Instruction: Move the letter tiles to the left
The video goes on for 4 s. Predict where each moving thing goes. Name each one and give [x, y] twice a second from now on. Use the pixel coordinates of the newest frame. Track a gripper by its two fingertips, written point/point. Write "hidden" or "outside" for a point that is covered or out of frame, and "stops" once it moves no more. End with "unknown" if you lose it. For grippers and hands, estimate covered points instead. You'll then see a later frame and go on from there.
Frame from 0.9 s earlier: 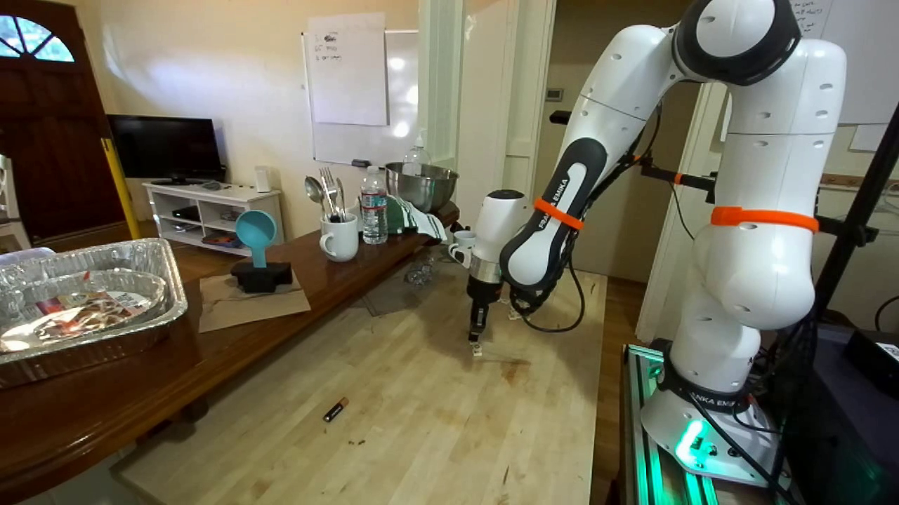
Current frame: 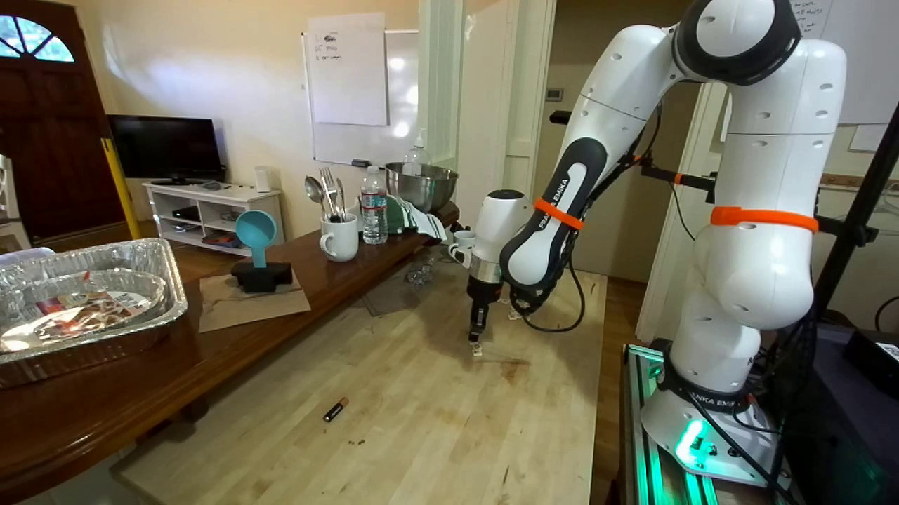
gripper: [473, 339]/[473, 339] [473, 339]/[473, 339] [471, 338]/[471, 338] [470, 334]/[470, 334] [476, 333]/[476, 333] [480, 327]/[480, 330] [481, 313]/[485, 329] [484, 301]/[491, 323] [484, 299]/[491, 321]

